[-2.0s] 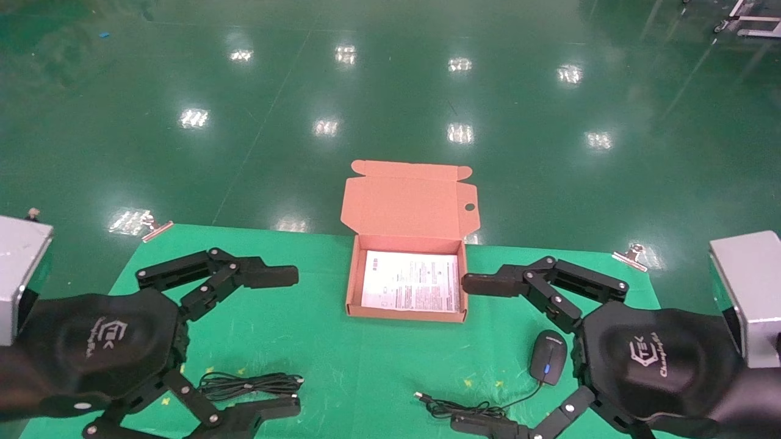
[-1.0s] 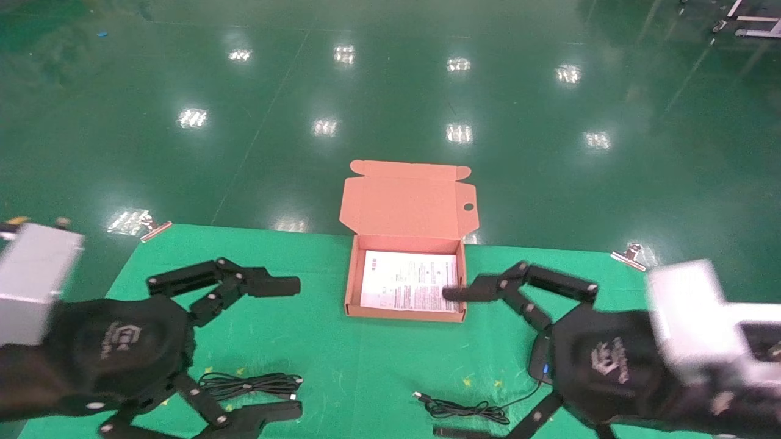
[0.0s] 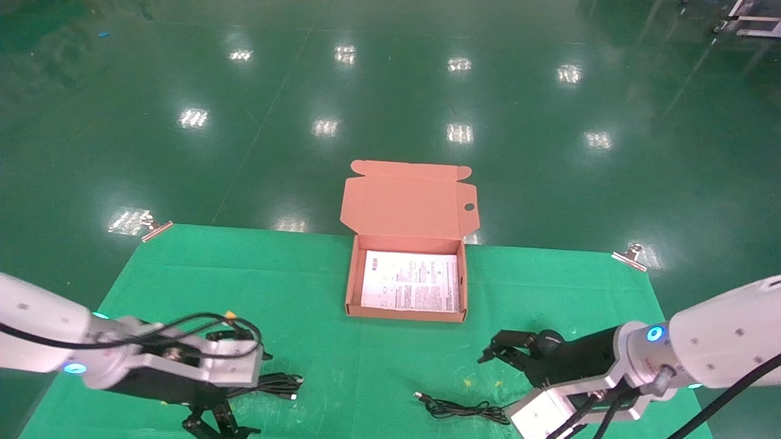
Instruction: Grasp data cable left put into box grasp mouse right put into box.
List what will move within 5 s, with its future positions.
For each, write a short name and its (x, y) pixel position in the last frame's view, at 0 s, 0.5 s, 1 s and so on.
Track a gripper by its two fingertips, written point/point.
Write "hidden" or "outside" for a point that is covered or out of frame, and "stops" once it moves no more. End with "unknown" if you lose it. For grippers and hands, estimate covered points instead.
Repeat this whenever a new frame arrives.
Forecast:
black bundled data cable: (250, 385) (250, 385) (250, 385) (251, 385) (253, 385) (253, 381) (251, 363) (249, 345) (275, 228) (289, 137) (259, 143)
black wired mouse: (545, 359) (545, 359) (545, 359) (545, 359) (545, 359) (545, 358) (545, 355) (545, 352) (509, 241) (398, 149) (390, 167)
robot's left gripper: (257, 432)/(269, 372) (249, 415)/(255, 363) (249, 409)/(247, 363) (248, 407)/(243, 363) (249, 404)/(245, 366) (251, 396)/(249, 374) (252, 389)/(251, 381) (250, 348)/(249, 342) (269, 242)/(268, 236) (282, 153)/(281, 146) (265, 144)/(263, 138)
robot's right gripper: (521, 427)/(487, 376) outside/(495, 392) outside/(482, 392) (493, 438)/(479, 388) (491, 435)/(479, 391) (486, 425)/(479, 400) (483, 416)/(481, 409) (501, 363)/(500, 359) (503, 197)/(504, 194) (419, 92)/(419, 88) (389, 95)/(390, 91)

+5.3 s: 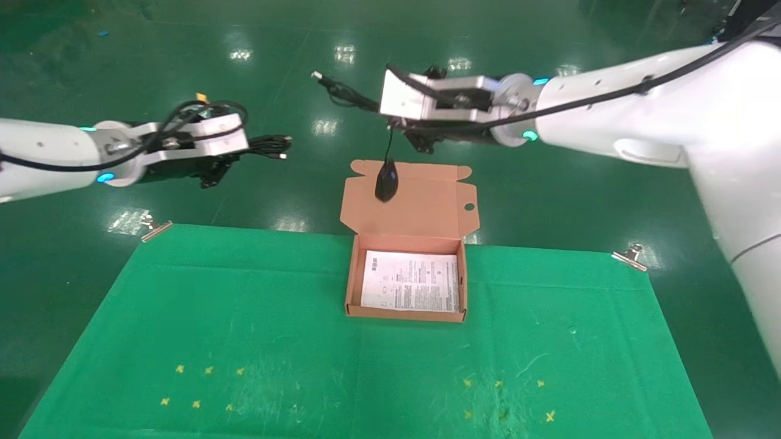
black bundled data cable: (240, 146) (236, 151) (231, 155) (227, 159) (232, 163) (300, 198) (366, 231) (381, 249) (395, 266) (400, 278) (399, 285)
black wired mouse: (386, 178) (386, 212) (386, 245) (386, 272) (384, 271) (389, 271) stops
robot's left gripper: (237, 158)/(236, 152) (217, 167)/(215, 161) (215, 169)/(214, 162) (215, 169)/(214, 163) (224, 176)/(223, 170) (290, 212)/(289, 206) (363, 240)/(363, 234) (396, 253)/(396, 248) (400, 258)/(399, 251) (391, 224)/(389, 208) (380, 224)/(371, 190)
robot's right gripper: (385, 119)/(386, 116) (377, 181)/(378, 177) (407, 237)/(408, 234) (409, 264)/(409, 261) (415, 268)/(415, 264) (442, 248)/(445, 236) (506, 230)/(518, 200) (533, 241)/(551, 199) (535, 244)/(553, 199) (542, 205)/(560, 156) (536, 205)/(553, 154)

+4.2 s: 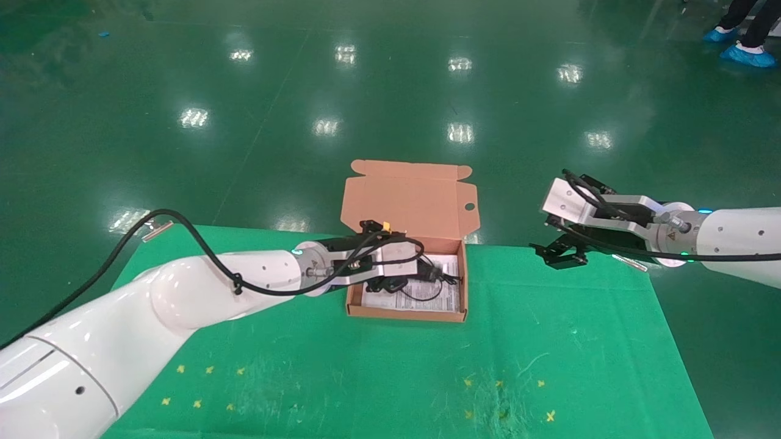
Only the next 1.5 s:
black bundled data cable: (400, 273) (399, 280) (399, 288) (398, 295)
robot's left gripper: (399, 253)/(398, 244) (384, 209)/(380, 185) (380, 241)/(367, 202) (377, 267)/(356, 221)
robot's right gripper: (535, 238)/(553, 193) (546, 187)/(563, 136) (521, 228)/(539, 178) (486, 276)/(506, 225)

